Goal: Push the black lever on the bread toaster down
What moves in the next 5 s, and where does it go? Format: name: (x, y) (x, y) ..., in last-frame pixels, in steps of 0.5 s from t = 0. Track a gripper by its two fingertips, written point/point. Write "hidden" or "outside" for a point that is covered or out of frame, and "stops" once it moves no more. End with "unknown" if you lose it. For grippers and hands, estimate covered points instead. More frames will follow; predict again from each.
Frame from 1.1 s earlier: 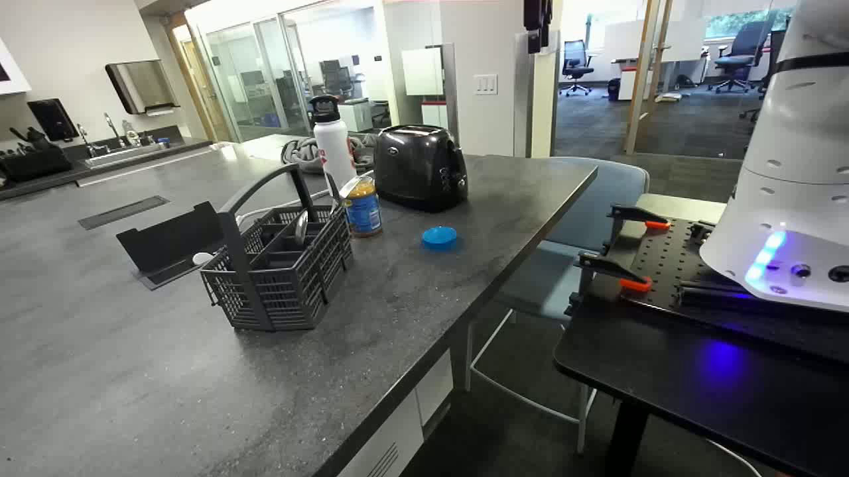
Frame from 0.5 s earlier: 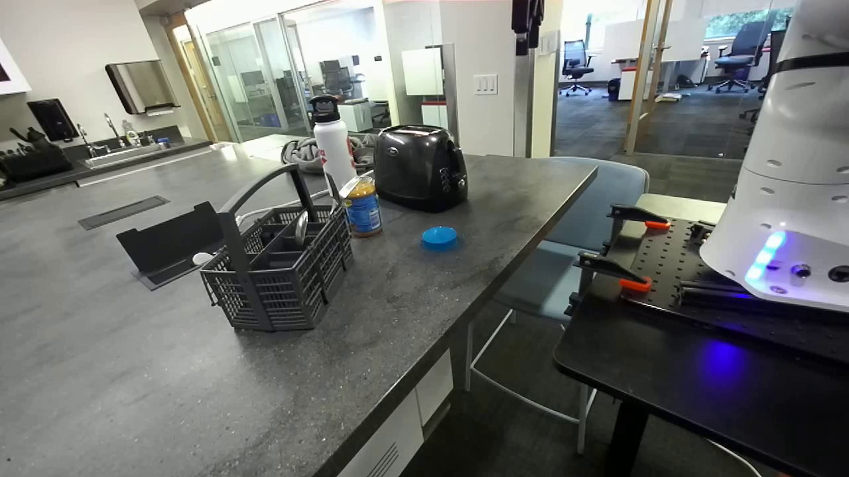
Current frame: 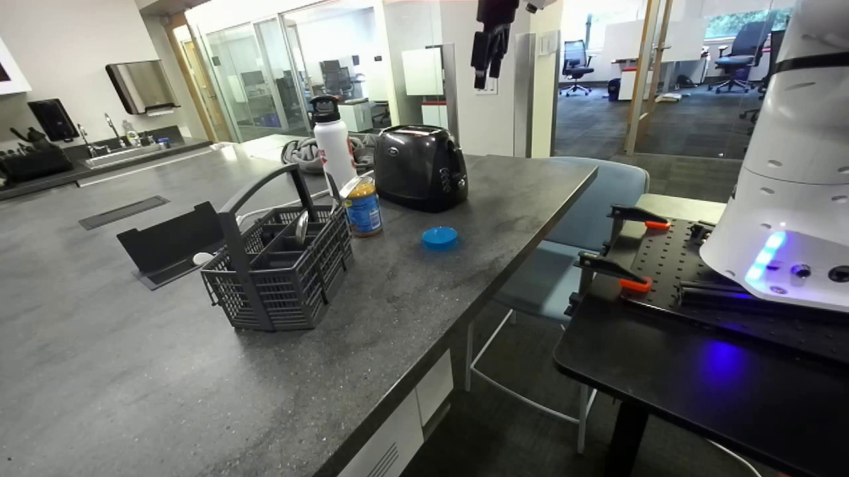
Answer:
black toaster lever: (455, 150) (455, 150) (455, 150) (455, 150) (455, 150) (455, 151) (455, 154) (456, 162) (457, 168) stops
gripper: (492, 77)/(480, 88) (475, 110)/(459, 119) (474, 116)/(461, 123) (464, 131)/(460, 133) (458, 139)/(458, 139) (455, 146)/(455, 146) (456, 151)/(455, 151) (457, 160)/(457, 160) (457, 168)/(457, 168) (457, 168)/(457, 168) (456, 155)/(456, 155)

